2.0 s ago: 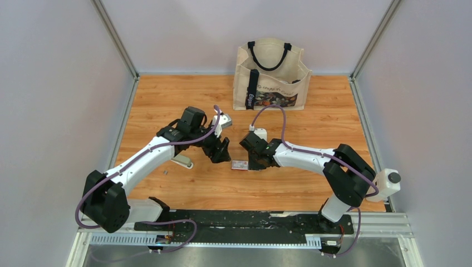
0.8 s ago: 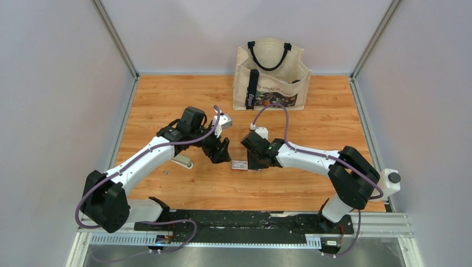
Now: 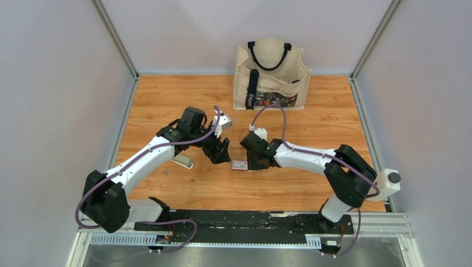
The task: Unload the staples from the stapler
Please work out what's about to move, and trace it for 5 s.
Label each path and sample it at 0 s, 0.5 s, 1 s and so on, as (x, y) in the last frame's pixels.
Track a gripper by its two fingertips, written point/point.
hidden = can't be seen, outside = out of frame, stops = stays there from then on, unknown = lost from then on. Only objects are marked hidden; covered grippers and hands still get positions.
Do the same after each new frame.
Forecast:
robot's left gripper: (223, 147)/(231, 160) (223, 148)/(231, 160) (223, 148)/(231, 160) (221, 147)/(229, 160) (221, 151)/(226, 160) (222, 157)/(226, 166) (223, 157)/(227, 166) (225, 159)/(229, 168) (221, 157)/(225, 166) (224, 160)/(226, 167) (226, 161)/(228, 167)
robot's right gripper: (250, 167)/(257, 166) (249, 166)/(255, 166) (246, 165)/(252, 165) (243, 165)/(249, 165) (265, 162)/(268, 162) (256, 165)/(259, 165) (255, 163)/(257, 163) (256, 162)/(258, 163) (260, 165)/(261, 165) (258, 165)/(259, 166) (254, 163)/(255, 163)

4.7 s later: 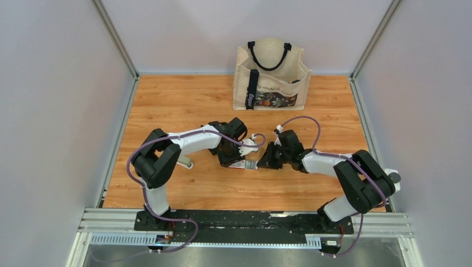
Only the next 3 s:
robot's right gripper: (257, 164)/(258, 165) (252, 163)/(253, 164) (248, 164)/(249, 165) (247, 165)/(248, 165) (248, 165)/(251, 166) (252, 164)/(259, 164) (254, 162)/(273, 161)

